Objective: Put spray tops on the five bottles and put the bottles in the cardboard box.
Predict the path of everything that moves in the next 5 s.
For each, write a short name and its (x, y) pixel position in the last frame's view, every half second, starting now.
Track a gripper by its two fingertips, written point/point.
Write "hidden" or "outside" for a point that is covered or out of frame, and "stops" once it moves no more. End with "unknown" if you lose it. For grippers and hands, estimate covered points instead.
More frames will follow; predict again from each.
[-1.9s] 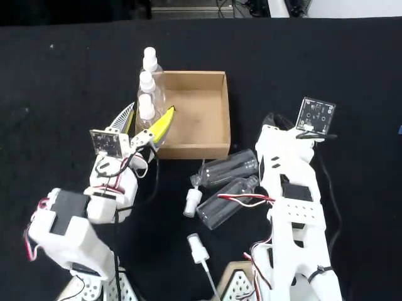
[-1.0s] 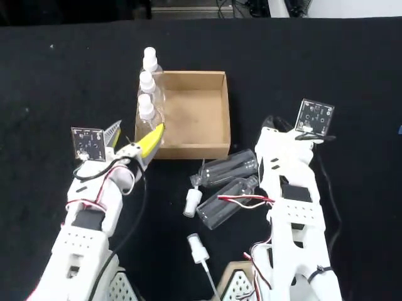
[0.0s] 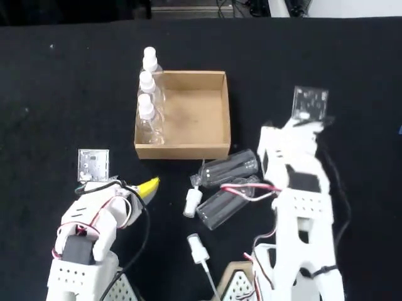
clear plastic bottle: (226, 203) (226, 203) (226, 203) (236, 197) (242, 194) (242, 194) (246, 196) (283, 201) hidden hidden hidden
right gripper: (268, 122)/(275, 122) (246, 152)/(259, 147) (217, 194)/(237, 185) (256, 193)/(279, 189) (270, 187)/(296, 186) (246, 182)/(275, 182) (234, 189)/(262, 190) (277, 195)/(303, 199) (312, 197)/(335, 207) (312, 195)/(336, 205) (312, 194)/(336, 203)

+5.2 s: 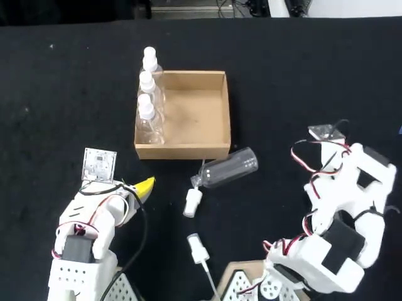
clear plastic bottle: hidden hidden (322, 197) (323, 202) hidden (321, 179) (328, 172) (336, 171) (344, 171) (349, 171) (349, 171)
white spray top: (201, 257) (201, 257) (201, 257) (201, 257) (201, 257) (201, 257) (201, 257) (201, 257) (201, 257) (195, 251) (180, 237)
left gripper: (114, 174)/(155, 177) (114, 174)/(155, 178) (114, 175)/(155, 179) (114, 175)/(155, 179) (113, 178)/(154, 183) (114, 178)/(151, 187) (129, 179)/(157, 195) (156, 202)/(176, 221) (182, 224)/(195, 247) (187, 228)/(198, 251) (159, 204)/(177, 222)
right gripper: (312, 193)/(337, 202) (311, 191)/(336, 197) (307, 191)/(332, 188) (304, 195)/(329, 188) (303, 189)/(327, 182) (309, 173)/(335, 172) (316, 164)/(343, 166) (325, 164)/(351, 166) (333, 163)/(359, 165) (339, 163)/(364, 165) (339, 163)/(364, 165)

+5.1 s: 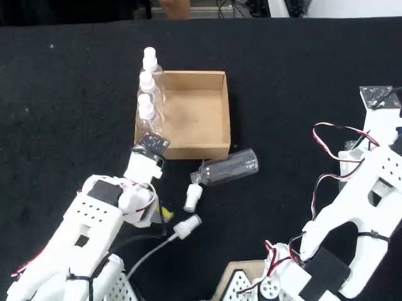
clear plastic bottle: (349, 171) (349, 171) (349, 171) (349, 171) (350, 170) (351, 170) (343, 167) (313, 170) (293, 174) (290, 174) (289, 174)
left gripper: (154, 199)/(173, 216) (175, 213)/(194, 234) (183, 219)/(202, 243) (181, 221)/(196, 240) (168, 220)/(179, 234) (172, 221)/(187, 241) (182, 221)/(201, 242) (181, 223)/(198, 247) (181, 224)/(197, 248) (182, 224)/(196, 245) (183, 222)/(195, 240)
right gripper: (339, 163)/(364, 165) (339, 163)/(364, 165) (339, 163)/(364, 165) (339, 163)/(364, 165) (340, 162)/(365, 164) (340, 162)/(366, 164) (332, 158)/(358, 161) (304, 159)/(329, 165) (284, 163)/(309, 171) (281, 164)/(305, 172) (280, 164)/(305, 173)

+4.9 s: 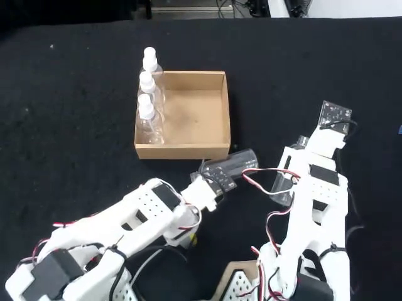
clear plastic bottle: (290, 173) (288, 176) (288, 176) (265, 154) (243, 133) (231, 136) (221, 144) (219, 146) (219, 146) (218, 126) (218, 101)
white spray top: (177, 235) (173, 230) hidden hidden (189, 83) (191, 82) (192, 81) (218, 110) (216, 115) (215, 96) (216, 73)
left gripper: (183, 223)/(195, 242) (182, 218)/(194, 230) (182, 202)/(193, 213) (181, 141)/(200, 153) (180, 80)/(207, 93) (179, 67)/(209, 77) (178, 66)/(210, 72) (211, 96)/(237, 109) (198, 88)/(236, 109) (146, 99)/(185, 110) (88, 117)/(124, 114)
right gripper: (281, 164)/(305, 172) (279, 166)/(303, 175) (279, 166)/(303, 175) (251, 146)/(280, 148) (222, 125)/(257, 120) (210, 127)/(243, 119) (201, 135)/(233, 125) (199, 136)/(231, 126) (199, 136)/(231, 126) (199, 116)/(231, 108) (200, 91)/(233, 84)

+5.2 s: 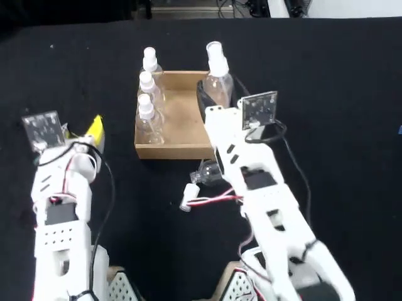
clear plastic bottle: (218, 92) (212, 98) (208, 93) (209, 94) (211, 95) stops
white spray top: (217, 63) (213, 75) (207, 70) (209, 71) (210, 72) stops
left gripper: (65, 124)/(99, 115) (69, 131)/(102, 124) (72, 136)/(101, 125) stops
right gripper: (200, 81)/(233, 75) (195, 82)/(225, 77) (192, 78)/(221, 73) (193, 81)/(223, 76) (195, 83)/(226, 78) (197, 86)/(229, 81) (205, 88)/(237, 87) (213, 91)/(245, 92) (227, 111)/(256, 110) (243, 156)/(261, 141) (231, 184)/(236, 157)

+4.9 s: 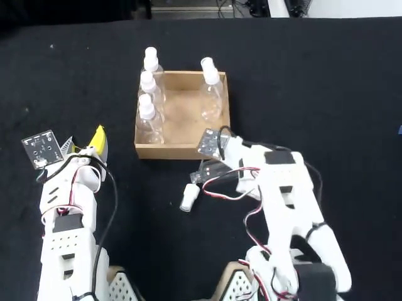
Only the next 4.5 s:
clear plastic bottle: (226, 169) (225, 169) (226, 169) (230, 173) (234, 176) hidden (287, 173) (311, 157) (306, 158) (307, 157)
left gripper: (72, 136)/(101, 125) (72, 136)/(101, 125) (72, 136)/(101, 125) (72, 136)/(101, 125) (72, 136)/(101, 125) (72, 136)/(101, 125) (71, 135)/(101, 125) (72, 135)/(107, 128) (109, 152)/(144, 157) (177, 182)/(193, 194)
right gripper: (231, 184)/(237, 157) (228, 184)/(232, 156) (226, 183)/(230, 157) (225, 184)/(235, 161) (225, 184)/(240, 164) (235, 182)/(253, 164) (274, 173)/(298, 165) (299, 148)/(327, 150) (294, 143)/(325, 149) (291, 147)/(323, 152)

